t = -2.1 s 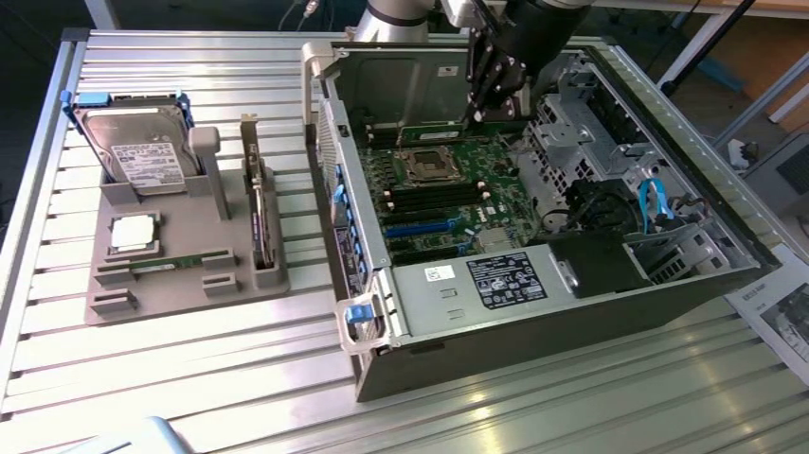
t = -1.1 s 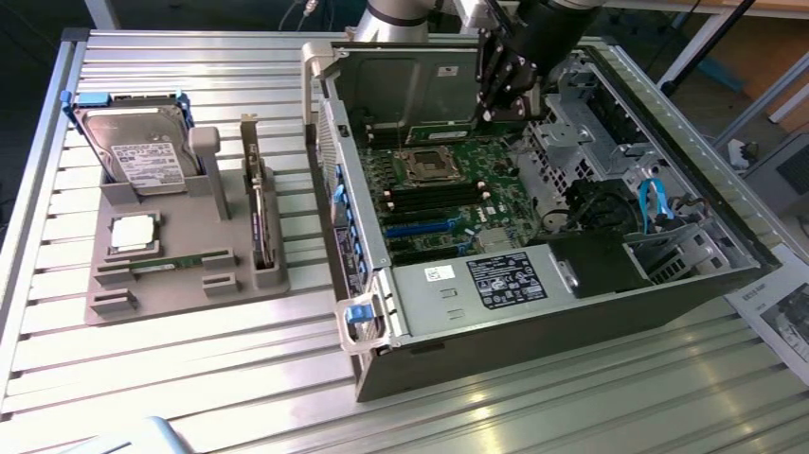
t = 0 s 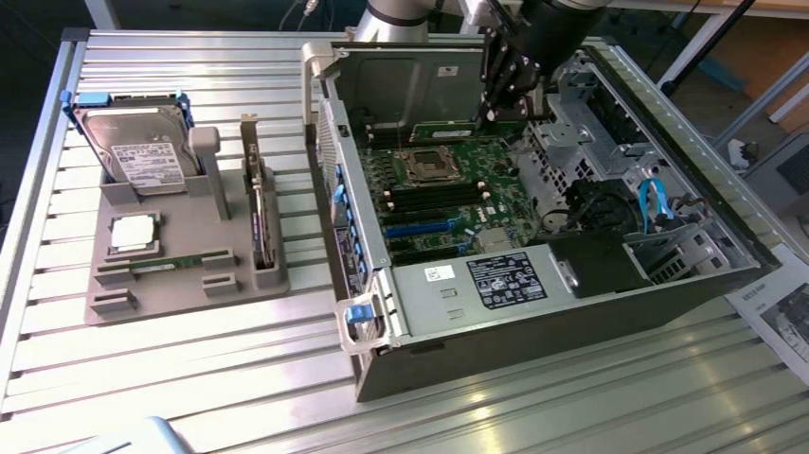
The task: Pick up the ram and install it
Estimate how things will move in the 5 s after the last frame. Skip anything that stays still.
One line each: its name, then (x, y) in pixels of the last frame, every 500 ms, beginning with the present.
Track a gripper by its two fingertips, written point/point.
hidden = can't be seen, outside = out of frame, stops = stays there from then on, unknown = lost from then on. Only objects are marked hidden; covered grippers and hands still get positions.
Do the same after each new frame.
green RAM stick: (468, 130) (468, 129) (467, 130) (466, 134) (465, 138) (465, 139) (465, 139) (464, 143) (463, 146) (461, 149) (460, 152)
black robot gripper: (475, 127)/(475, 122) (475, 127)/(475, 122) (475, 128)/(475, 123) (474, 132)/(474, 127) (473, 135)/(473, 130) (473, 136)/(473, 131) (473, 137)/(473, 132) (471, 140)/(471, 135) (470, 143)/(470, 138) (469, 146)/(469, 141) (468, 150)/(468, 145)

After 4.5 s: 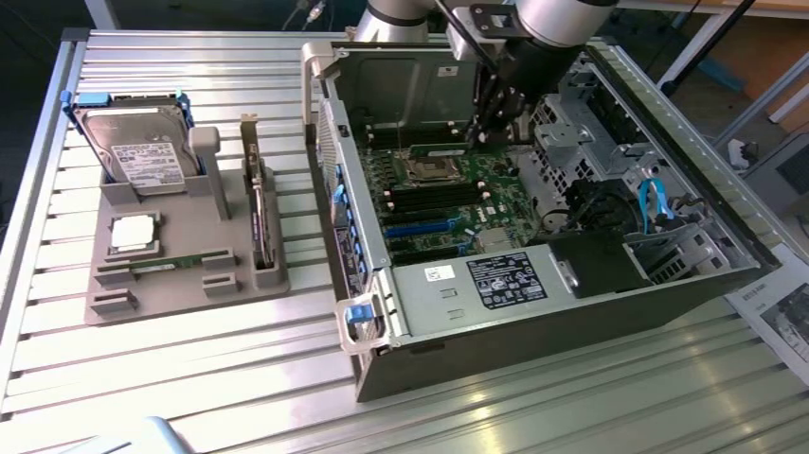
green RAM stick: (461, 149) (460, 152) (459, 156) (458, 159) (458, 161) (458, 163) (458, 165) (457, 167) stops
black robot gripper: (469, 146)/(469, 141) (468, 150)/(468, 145) (466, 153)/(466, 148) (465, 156)/(465, 151) (465, 158)/(465, 153) (465, 160)/(465, 155) (465, 163)/(465, 158) stops

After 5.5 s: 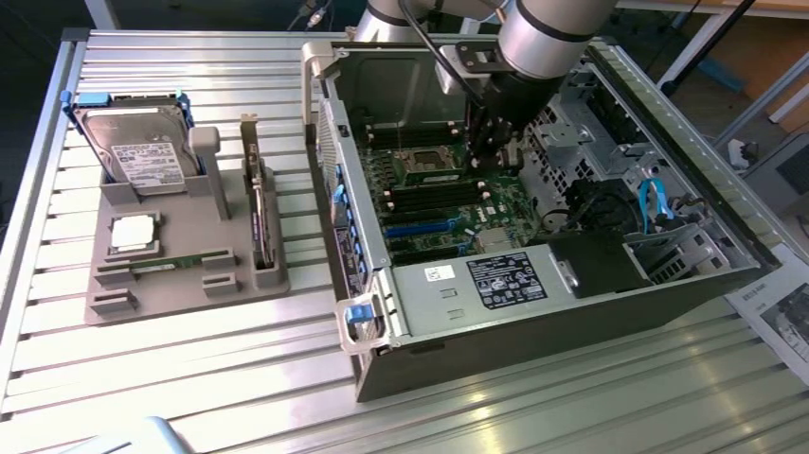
green RAM stick: (454, 174) (454, 174) (454, 174) (453, 175) (453, 178) (452, 179) (450, 183) (449, 185) stops
black robot gripper: (463, 172)/(463, 166) (463, 172)/(463, 166) (463, 172)/(463, 166) (462, 173)/(462, 168) (461, 175)/(461, 170) (461, 176)/(461, 171) (458, 181)/(458, 176) (457, 182)/(457, 177) stops

